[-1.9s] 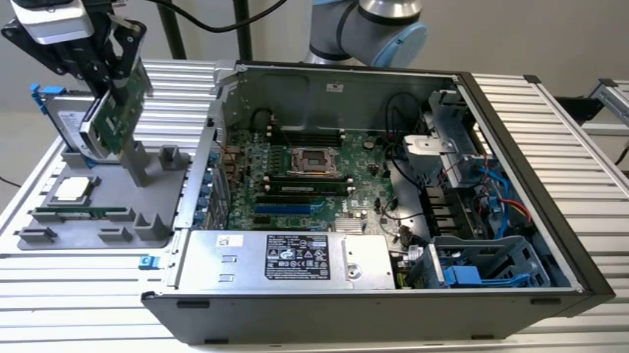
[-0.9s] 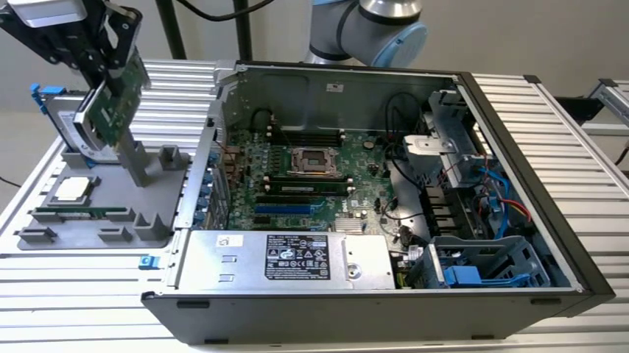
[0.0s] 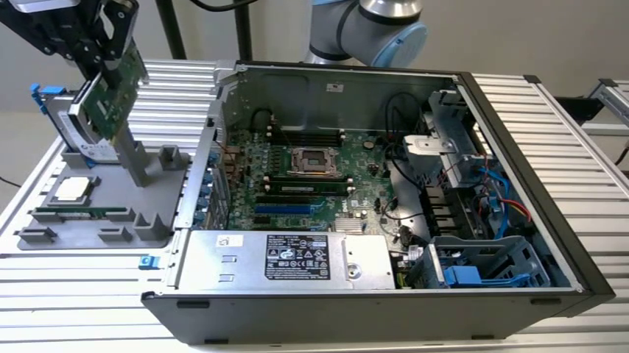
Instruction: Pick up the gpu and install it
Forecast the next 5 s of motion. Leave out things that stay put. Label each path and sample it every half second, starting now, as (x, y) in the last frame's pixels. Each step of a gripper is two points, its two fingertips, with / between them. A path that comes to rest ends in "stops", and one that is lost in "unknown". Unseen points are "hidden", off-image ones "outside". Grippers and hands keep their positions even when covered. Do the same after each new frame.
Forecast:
green and black graphics card: (108, 95) (107, 94) (107, 93) (107, 93) (110, 93) (117, 94) (125, 94) (134, 94) (142, 95) (150, 95) (158, 95)
gripper: (105, 84)/(105, 84) (104, 81)/(104, 81) (103, 81)/(103, 81) (104, 81)/(104, 81) (108, 81)/(108, 81) (115, 81)/(115, 81) (123, 81)/(123, 81) (132, 82)/(132, 82) (141, 82)/(141, 82) (149, 82)/(149, 82) (157, 82)/(157, 82)

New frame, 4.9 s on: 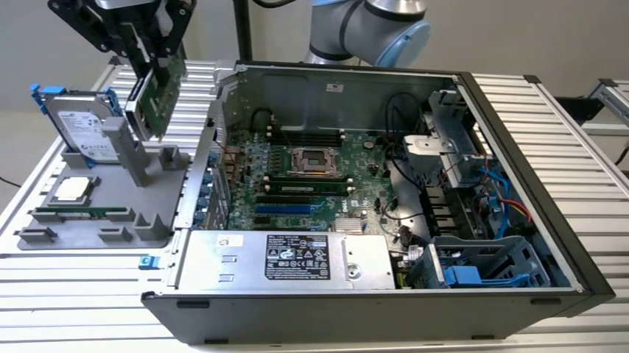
green and black graphics card: (156, 95) (164, 96) (170, 96) (176, 96) (182, 96) (188, 96) (193, 96) (199, 97) (205, 97) (210, 97) (216, 97)
gripper: (155, 82)/(155, 82) (163, 82)/(163, 82) (170, 82)/(170, 82) (176, 83)/(176, 83) (182, 83)/(182, 83) (188, 83)/(188, 83) (194, 83)/(194, 83) (200, 83)/(200, 83) (206, 83)/(206, 83) (213, 83)/(213, 83) (219, 84)/(219, 84)

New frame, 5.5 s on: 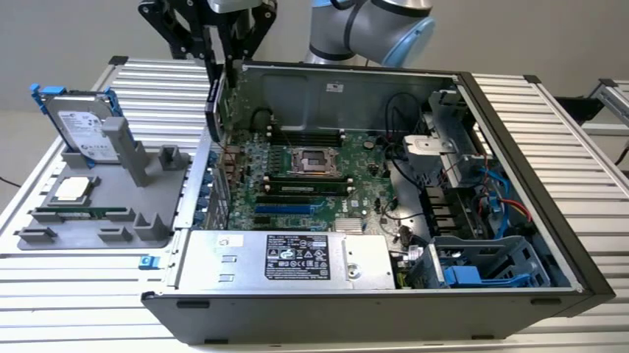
green and black graphics card: (221, 97) (227, 97) (232, 97) (239, 97) (245, 97) (251, 97) (257, 98) (263, 98) (269, 98) (274, 98) (280, 98)
gripper: (225, 84)/(225, 84) (230, 84)/(230, 84) (236, 84)/(236, 84) (242, 84)/(242, 84) (248, 84)/(248, 84) (254, 84)/(254, 84) (259, 84)/(259, 84) (265, 84)/(265, 84) (270, 85)/(270, 85) (276, 85)/(276, 85) (281, 85)/(281, 85)

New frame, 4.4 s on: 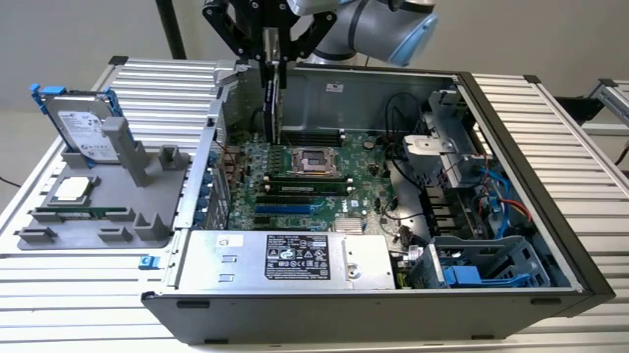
green and black graphics card: (273, 98) (279, 98) (285, 98) (290, 98) (296, 98) (301, 98) (307, 98) (313, 98) (318, 98) stops
gripper: (275, 85)/(275, 85) (280, 85)/(280, 85) (285, 85)/(285, 85) (291, 85)/(291, 85) (296, 85)/(296, 85) (301, 85)/(301, 85) (306, 85)/(306, 85) (312, 85)/(312, 85) (318, 85)/(318, 85) stops

